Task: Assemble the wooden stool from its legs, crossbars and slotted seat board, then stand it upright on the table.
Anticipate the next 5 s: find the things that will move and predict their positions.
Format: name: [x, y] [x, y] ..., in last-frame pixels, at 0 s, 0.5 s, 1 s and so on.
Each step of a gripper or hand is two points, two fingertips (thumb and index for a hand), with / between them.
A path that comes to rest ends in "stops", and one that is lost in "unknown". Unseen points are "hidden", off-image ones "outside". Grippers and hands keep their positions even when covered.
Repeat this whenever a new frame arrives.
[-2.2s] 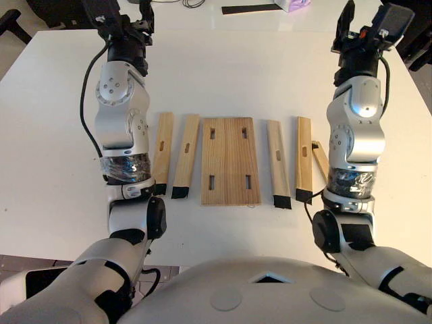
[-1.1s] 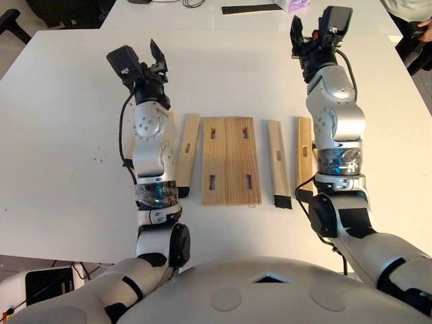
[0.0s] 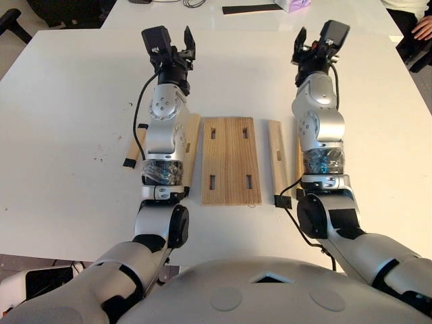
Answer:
short wooden crossbar with two black ends: [136, 146] [136, 146] [136, 146] [135, 145] [134, 145] hidden hidden hidden hidden [268, 17] [277, 54]
left gripper: [162, 28]/[188, 26] [156, 29]/[182, 29] [134, 113]/[155, 121] [129, 130]/[146, 136] [124, 147]/[137, 152] outside outside outside outside [244, 27]/[255, 42] [215, 24]/[228, 33]
right gripper: [304, 26]/[329, 28] [302, 24]/[327, 25] [333, 32]/[358, 37] [338, 50]/[362, 55] [344, 67]/[367, 73] outside outside outside outside [300, 9]/[306, 7] [294, 48]/[298, 42]
human hand: [419, 21]/[412, 32] [407, 18]/[402, 30] [391, 8]/[391, 19] outside outside outside outside outside outside outside outside

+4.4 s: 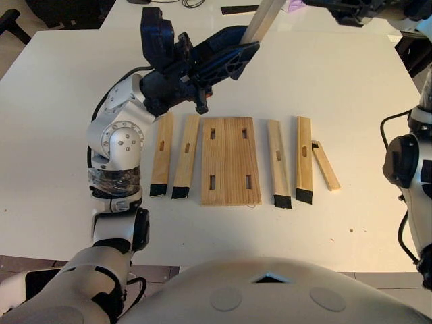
short wooden crossbar with two black ends: [267, 10] [275, 46] [284, 82] [294, 115] [310, 133] [313, 138] [317, 137] [320, 137] [319, 139] [318, 140] [317, 143]
left gripper: [250, 27]/[260, 44] [221, 25]/[233, 34] [191, 22]/[206, 25] [164, 23]/[181, 19] [145, 34]/[159, 26] [145, 39]/[160, 30] [154, 40]/[170, 33] [161, 41]/[178, 35] [163, 43]/[179, 37] [160, 46]/[176, 40] [153, 48]/[168, 43]
right gripper: [302, 1]/[307, 0] [295, 40]/[299, 35] [289, 80]/[291, 69] [287, 115]/[288, 101] [304, 133]/[305, 120] [307, 138]/[308, 126] [312, 137]/[313, 125] [315, 137]/[317, 126] [313, 139]/[315, 128] [313, 147]/[315, 134] [316, 161]/[322, 142]

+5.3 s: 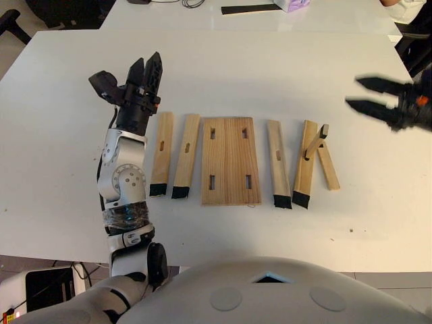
short wooden crossbar with two black ends: [316, 142] [316, 142] [317, 144] [319, 139] [320, 138] [321, 136] [321, 136] [322, 136] [323, 136] [324, 126] [333, 88]
slotted wooden leg with black tip: [306, 164] [306, 164] [306, 164] [307, 161] [309, 159] [310, 158] [311, 157] [312, 157] [309, 156] [309, 147] [309, 88]
left gripper: [142, 57]/[158, 51] [146, 53]/[162, 47] [147, 55]/[163, 49] [146, 60]/[161, 54] [137, 75]/[151, 68] [127, 89]/[142, 81] [124, 101]/[137, 92] [126, 103]/[139, 94] [128, 103]/[141, 94] [126, 100]/[140, 91] [119, 86]/[134, 77]
right gripper: [345, 100]/[354, 79] [281, 109]/[292, 88] [283, 109]/[295, 87] [292, 90]/[303, 67] [292, 119]/[306, 102] [291, 147]/[309, 137] [297, 162]/[316, 153] [298, 164]/[319, 156] [299, 170]/[320, 162] [305, 164]/[323, 158] [302, 104]/[321, 102]

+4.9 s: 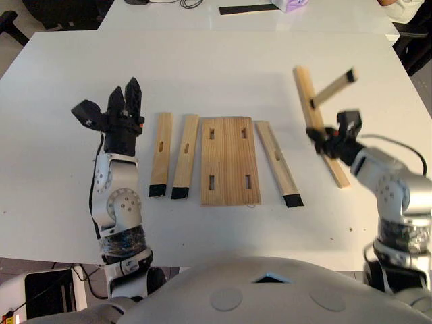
short wooden crossbar with two black ends: [333, 88] hidden hidden hidden [337, 39] [323, 58] [311, 63] [300, 63] [258, 99] [232, 142] [231, 155]
slotted wooden leg with black tip: [311, 110] [300, 1] [282, 19] [265, 37] [247, 55] [241, 83] [235, 90] [230, 88] [200, 110] [180, 140] [180, 149]
left gripper: [119, 86]/[134, 77] outside outside outside [242, 46]/[261, 67] [253, 68]/[264, 94] [252, 74]/[260, 99] [246, 75]/[254, 96] [215, 100]/[221, 120] [196, 131]/[197, 153] [197, 141]/[197, 163]
right gripper: [306, 130]/[324, 128] [287, 0]/[307, 0] [286, 41]/[299, 32] [284, 82]/[291, 63] [283, 124]/[283, 95] [279, 135]/[280, 106] [277, 135]/[276, 108] [275, 132]/[272, 107] [302, 112]/[307, 89] [331, 100]/[344, 81] [335, 96]/[348, 78]

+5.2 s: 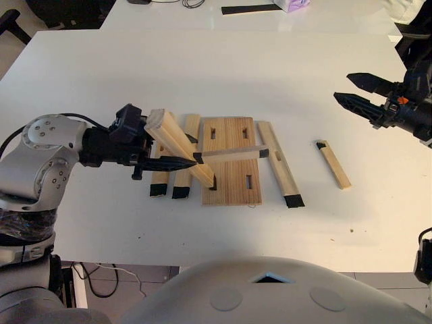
short wooden crossbar with two black ends: [231, 155] [225, 153] [235, 164] [240, 162] [234, 155] [231, 154] stops
slotted wooden leg with black tip: [182, 149] [178, 148] [188, 159] [193, 159] [189, 152] [185, 150] stops
slotted wooden leg with black tip: [162, 154] [162, 154] [162, 154] [162, 154] [162, 154] [160, 154] [157, 156] [153, 157] [141, 140] [124, 112] [113, 41]
slotted wooden seat board: [230, 161] [229, 161] [233, 159] [236, 155] [234, 151] stops
left gripper: [198, 141]/[198, 163] [194, 140]/[192, 161] [205, 151]/[204, 173] [209, 151]/[210, 172] [197, 139]/[199, 164] [178, 135]/[185, 161] [163, 147]/[177, 163] [148, 160]/[169, 165] [131, 153]/[154, 152] [114, 132]/[134, 130] [104, 71]/[126, 72]
right gripper: [333, 94]/[346, 76] [334, 97]/[347, 78] [325, 101]/[338, 83] [313, 109]/[325, 92] [311, 112]/[325, 98] [314, 114]/[329, 103] [317, 117]/[333, 107] [320, 120]/[336, 112] [325, 110]/[343, 104] [332, 92]/[353, 88] [331, 65]/[356, 58]

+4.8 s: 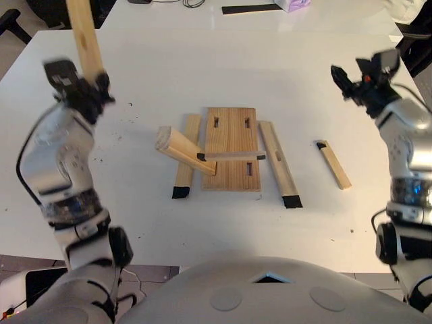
slotted wooden leg with black tip: [86, 45] [152, 36] [217, 28] [259, 24] [265, 26] [267, 25] [268, 23] [270, 29] [294, 54] [313, 93] [300, 127]
left gripper: [81, 78]/[104, 73] [138, 61]/[158, 70] [195, 45]/[213, 68] [230, 37]/[246, 69] [232, 43]/[249, 75] [235, 41]/[251, 74] [238, 39]/[254, 71] [237, 47]/[253, 79] [177, 25]/[200, 40] [96, 17]/[120, 12] [79, 44]/[97, 33]
right gripper: [331, 65]/[356, 58] outside outside outside outside outside outside [340, 0]/[348, 0] [321, 45]/[326, 34] [298, 106]/[299, 85] [287, 139]/[288, 118]

